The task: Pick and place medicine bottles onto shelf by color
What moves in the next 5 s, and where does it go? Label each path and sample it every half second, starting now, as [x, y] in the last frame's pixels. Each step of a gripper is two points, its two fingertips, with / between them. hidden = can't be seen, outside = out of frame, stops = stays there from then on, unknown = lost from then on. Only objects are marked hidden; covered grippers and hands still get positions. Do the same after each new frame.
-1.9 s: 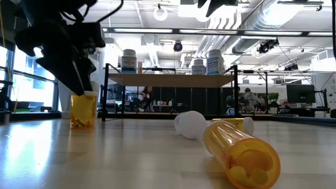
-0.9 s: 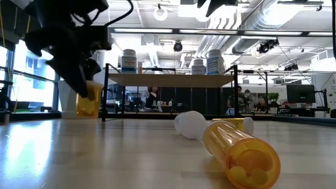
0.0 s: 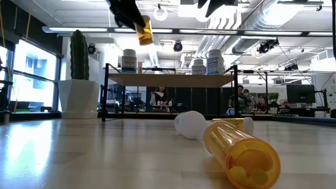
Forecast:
short amber pill bottle: [144, 30] [145, 29] [151, 40] [157, 50] [158, 66] stops
robot's left gripper: [143, 33]/[143, 28] [143, 30]/[147, 27] [146, 41]/[151, 38] [155, 51]/[160, 48] [155, 66]/[160, 64] [154, 69]/[158, 68] [151, 69]/[157, 69] [153, 69]/[158, 68] [152, 63]/[157, 62] [145, 53]/[150, 51] [142, 44]/[147, 38]
robot's right gripper: [200, 11]/[207, 18] [202, 19]/[208, 25] [205, 27]/[211, 31] [207, 29]/[213, 32] [206, 28]/[212, 32] [206, 28]/[212, 32] [206, 28]/[212, 32] stops

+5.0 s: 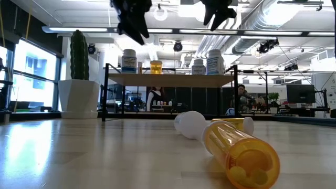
robot's left gripper: [142, 44]/[147, 38] [125, 39]/[129, 30] [103, 31]/[100, 16] [84, 33]/[74, 13] [72, 24]/outside [73, 22]/outside stops
robot's right gripper: [205, 26]/[212, 31] [202, 18]/[209, 25] [200, 21]/[210, 30] [196, 25]/[212, 37] [215, 53]/[235, 62] [150, 48]/[171, 67] [146, 38]/[166, 56] [167, 52]/[187, 65] [171, 79]/[193, 89] [174, 113]/[199, 119] [180, 125]/[195, 128]

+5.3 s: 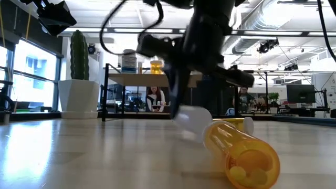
plain white medicine bottle: [193, 119] [176, 71] [159, 23] [160, 23] [161, 22] [162, 22] [150, 37] [166, 20] [187, 4] [193, 4] [177, 2]
robot's left gripper: [74, 23]/outside [74, 22]/outside [84, 12]/outside [87, 2]/outside [87, 2]/outside [90, 4]/outside [88, 8]/outside [92, 11]/outside [95, 11]/[98, 2] stops
robot's right gripper: [176, 117]/[190, 120] [147, 47]/[159, 53] [156, 18]/[165, 22] [162, 30]/[170, 32] [167, 32]/[174, 33] [156, 18]/[162, 21] [145, 35]/[152, 37] [155, 9]/[161, 12] [183, 8]/[186, 11] outside outside

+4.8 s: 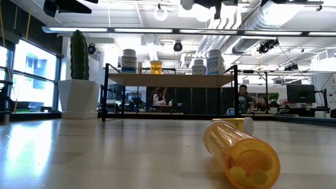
plain white medicine bottle: [187, 1] [165, 19] [157, 39] [156, 55] [156, 65] stops
robot's left gripper: [93, 11]/[99, 2] [94, 10]/[99, 2] [96, 8]/[99, 0] [96, 8]/[98, 0] [96, 8]/[98, 1] [96, 8]/[98, 1] [96, 8]/[98, 1] [96, 8]/[98, 1] [98, 6]/outside [102, 12]/[101, 3] [104, 17]/[105, 7]
robot's right gripper: outside [160, 9]/[165, 14] [148, 38]/[155, 41] [151, 53]/[157, 55] [154, 61]/[160, 64] [151, 62]/[158, 65] [147, 57]/[158, 63] [152, 39]/[162, 45] [168, 19]/[177, 28] [204, 28]/[215, 40] [268, 36]/[275, 48]

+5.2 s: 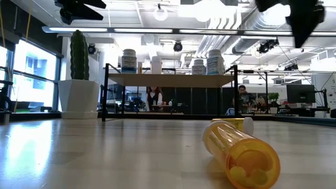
slim pale yellow bottle: hidden hidden hidden hidden hidden hidden hidden [279, 46] [237, 35] [199, 22] [193, 21]
robot's left gripper: [104, 18]/[106, 8] [104, 18]/[106, 6] [104, 18]/[106, 6] [106, 22]/[109, 11] [109, 30]/[112, 20] [109, 30]/[112, 19] [109, 30]/[112, 19] [109, 29]/[112, 21] [113, 35]/[115, 28] [115, 38]/[116, 32] [115, 41]/[117, 36]
robot's right gripper: [295, 38]/[298, 48] outside outside outside outside outside outside [325, 53]/[332, 57] [228, 25]/[235, 31] [200, 17]/[205, 22] [194, 12]/[198, 16]

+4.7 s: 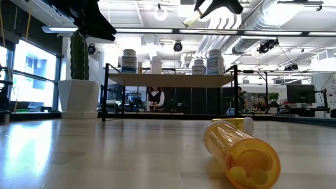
slim pale yellow bottle: [193, 18] [193, 23] [194, 28] [194, 43] [195, 55] [198, 64] [197, 66] stops
robot's right gripper: [195, 13]/[200, 18] [193, 8]/[197, 12] [194, 21]/[198, 23] [196, 39]/[198, 41] [197, 50]/[197, 51] [199, 59]/[199, 60] [198, 61]/[198, 62] [198, 64]/[198, 64] [196, 64]/[196, 64] [193, 59]/[193, 60] [196, 46]/[198, 47]

